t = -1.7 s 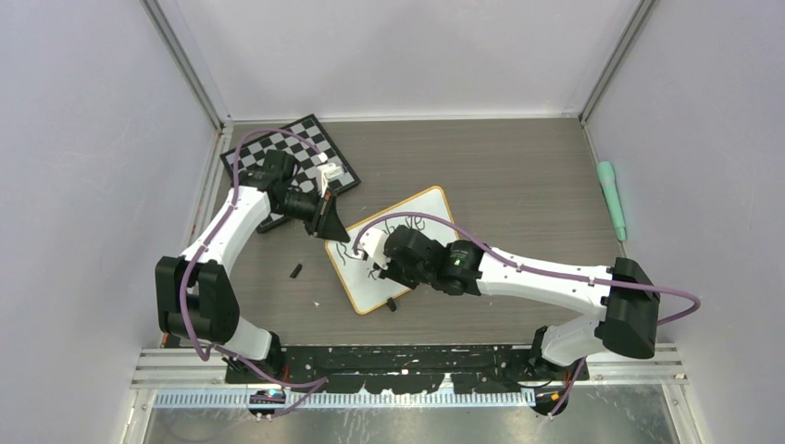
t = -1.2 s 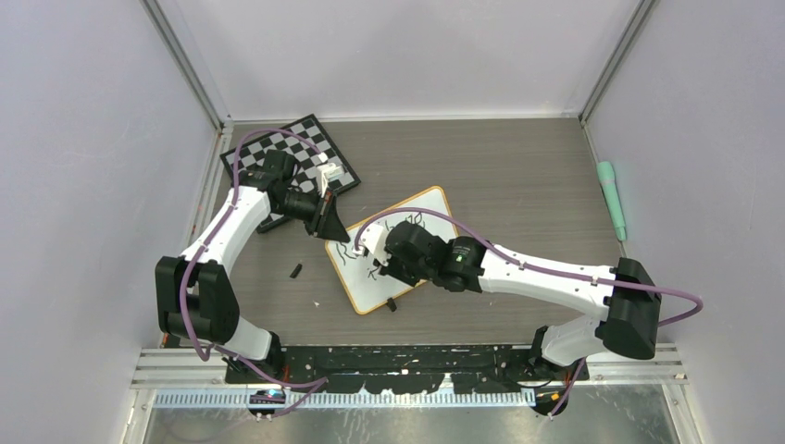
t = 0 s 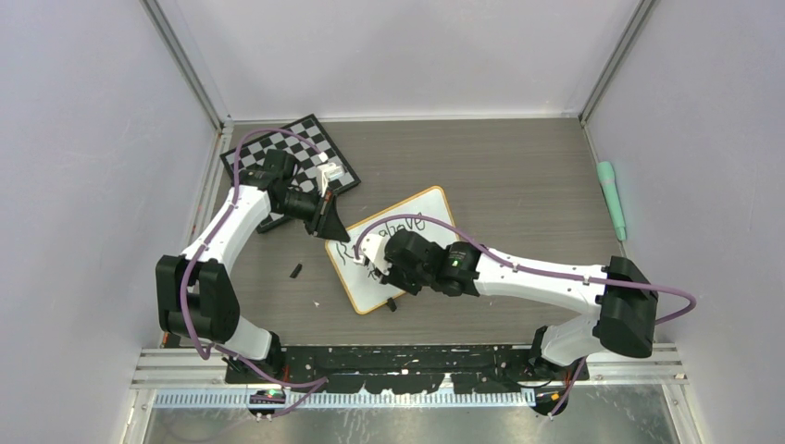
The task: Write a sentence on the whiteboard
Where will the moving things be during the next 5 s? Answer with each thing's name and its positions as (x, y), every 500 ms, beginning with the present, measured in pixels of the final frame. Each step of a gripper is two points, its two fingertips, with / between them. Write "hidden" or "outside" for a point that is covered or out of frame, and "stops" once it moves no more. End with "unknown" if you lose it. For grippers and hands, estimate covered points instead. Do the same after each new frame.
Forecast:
robot's right gripper: (396, 278)/(397, 274) (402, 270)/(403, 266) (407, 261)/(409, 258) (407, 260)/(408, 257) (404, 264)/(405, 260) (404, 267)/(405, 264) (405, 266)/(407, 263) (406, 260)/(408, 257) (407, 265)/(408, 261) (411, 264)/(412, 261) (411, 253)/(412, 249)

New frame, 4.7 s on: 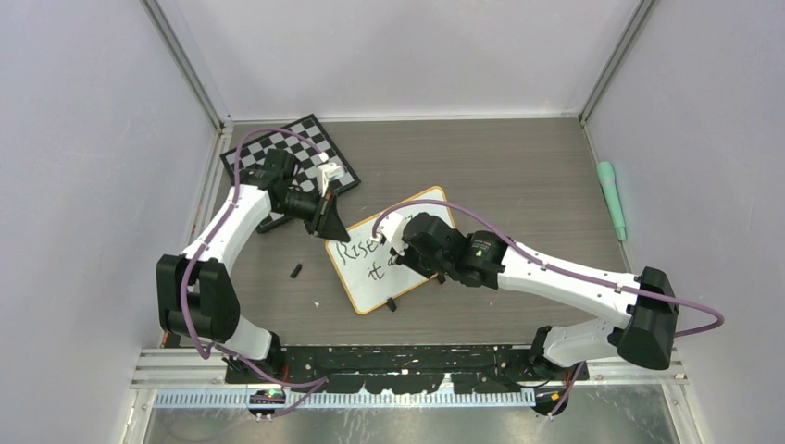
robot's left gripper: (349, 237)/(350, 238) (349, 237)/(350, 238) (349, 237)/(350, 238) (349, 237)/(350, 238) (349, 237)/(350, 238) (349, 237)/(350, 238) (350, 238)/(350, 238) (350, 238)/(351, 239) (346, 234)/(352, 240) (296, 179)/(314, 192) (277, 258)/(293, 265)
robot's right gripper: (411, 257)/(412, 254) (410, 253)/(411, 250) (412, 264)/(414, 261) (413, 255)/(415, 252) (413, 250)/(414, 247) (417, 263)/(419, 259) (422, 262)/(424, 259) (422, 258)/(424, 254) (422, 260)/(424, 256) (450, 216)/(453, 213) (464, 213)/(467, 211)

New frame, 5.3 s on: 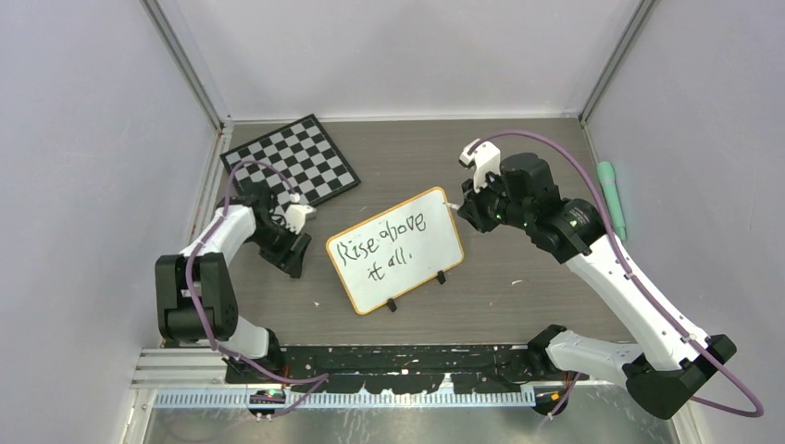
white marker pen: (462, 209) (469, 205) (474, 203) (469, 197) (459, 187) (431, 197) (410, 212) (404, 218) (401, 221) stops
robot's left gripper: (286, 266)/(300, 275) (291, 268)/(299, 275) (291, 255)/(295, 259) (288, 251)/(289, 252) (291, 192)/(292, 193) (349, 215)/(349, 217) (364, 224)/(364, 226) (367, 226)/(367, 228) (370, 228)/(370, 230) (374, 230)/(374, 232) (382, 229)/(382, 231)
robot's right gripper: (461, 210)/(464, 208) (468, 206)/(471, 204) (472, 204)/(476, 202) (474, 200)/(477, 198) (460, 189)/(463, 187) (427, 198)/(429, 196) (414, 214)/(415, 213) (408, 220)/(410, 218) (405, 222)/(407, 221) (402, 225)/(404, 224) (400, 227)/(402, 226)

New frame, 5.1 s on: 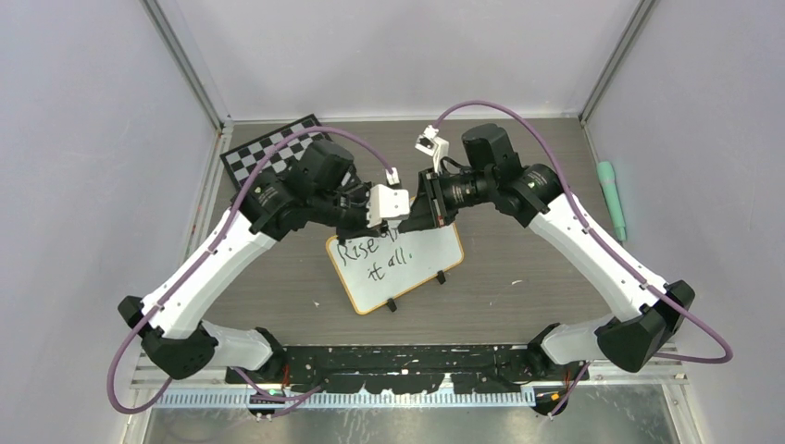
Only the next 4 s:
white marker pen: (402, 226) hidden hidden (411, 215) (408, 228) (403, 231) (378, 201) (326, 214) (299, 244)
robot's left gripper: (382, 230)/(382, 232) (387, 230)/(387, 232) (392, 226)/(393, 237) (372, 196)/(380, 222) (393, 231)/(394, 237) (394, 242)/(394, 243) (369, 220)/(370, 221) (286, 216)/(287, 217) (280, 268)/(281, 269)
robot's right gripper: (400, 229)/(402, 228) (401, 230)/(403, 229) (403, 228)/(405, 228) (418, 214)/(420, 213) (410, 232)/(411, 230) (406, 239)/(407, 238) (425, 183)/(438, 181) (455, 191)/(472, 190) (462, 218)/(481, 215)

